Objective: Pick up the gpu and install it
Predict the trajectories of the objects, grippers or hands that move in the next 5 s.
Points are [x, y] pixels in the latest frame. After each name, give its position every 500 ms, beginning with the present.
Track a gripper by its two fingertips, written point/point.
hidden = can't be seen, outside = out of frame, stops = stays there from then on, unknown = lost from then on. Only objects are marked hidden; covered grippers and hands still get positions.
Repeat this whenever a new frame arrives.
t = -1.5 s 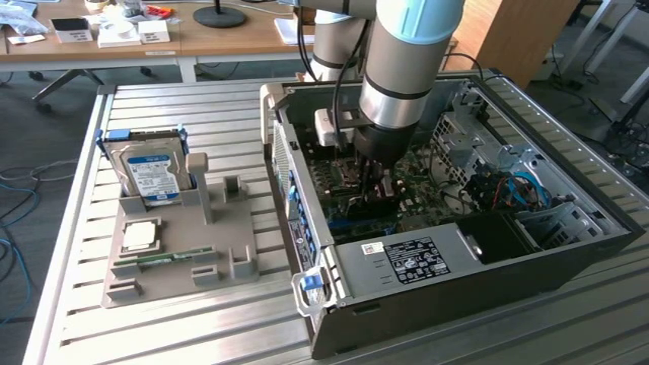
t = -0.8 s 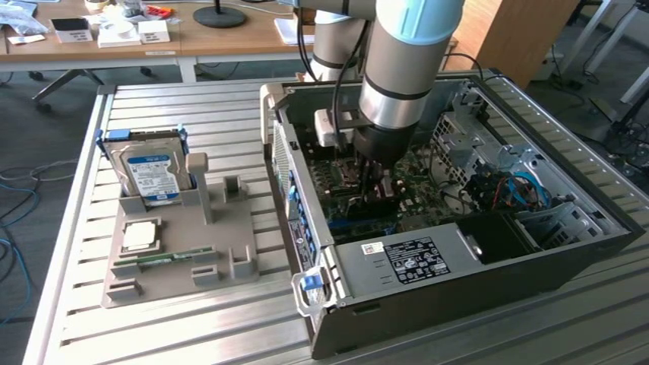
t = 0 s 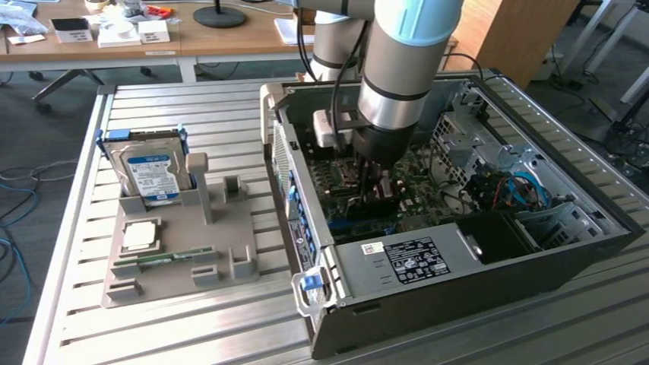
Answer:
robot gripper: [372, 203]/[371, 199] [372, 203]/[371, 199] [372, 203]/[371, 199] [372, 203]/[371, 199] [371, 204]/[370, 200] [373, 205]/[370, 196] [375, 206]/[369, 192] [377, 206]/[368, 188] [379, 207]/[367, 183] [382, 205]/[368, 177] [384, 199]/[369, 171]

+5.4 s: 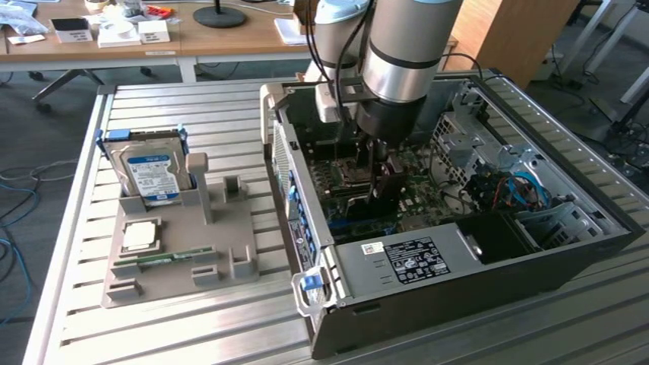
robot gripper: [385, 195]/[370, 165] [386, 194]/[370, 165] [386, 193]/[371, 164] [386, 193]/[371, 163] [384, 190]/[372, 167] [382, 188]/[374, 170] [380, 185]/[375, 174] [378, 180]/[377, 177] stops

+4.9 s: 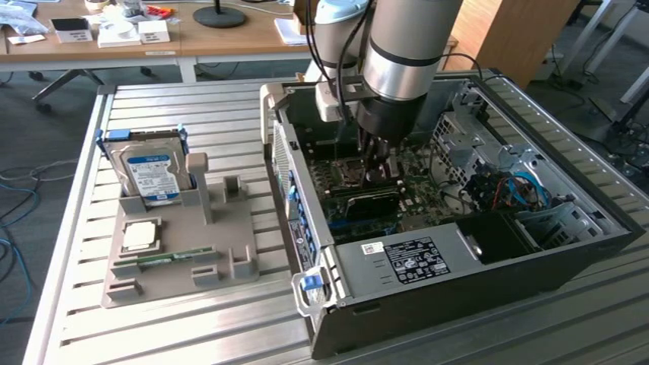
robot gripper: [377, 180]/[376, 177] [375, 181]/[374, 178] [374, 185]/[372, 181] [373, 187]/[372, 184] [373, 188]/[372, 185] [373, 190]/[372, 187] stops

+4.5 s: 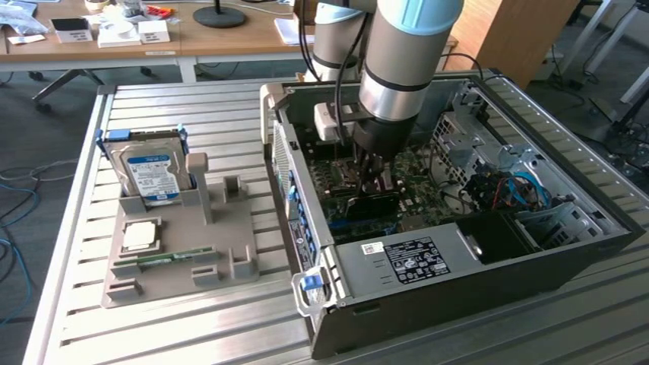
robot gripper: [372, 195]/[371, 192] [372, 195]/[371, 192] [372, 195]/[371, 192] [372, 196]/[371, 193] [371, 196]/[370, 193] [370, 197]/[369, 194] [370, 197]/[369, 194] [370, 195]/[369, 192] [372, 189]/[371, 186] [376, 178]/[375, 175] [378, 174]/[377, 171]

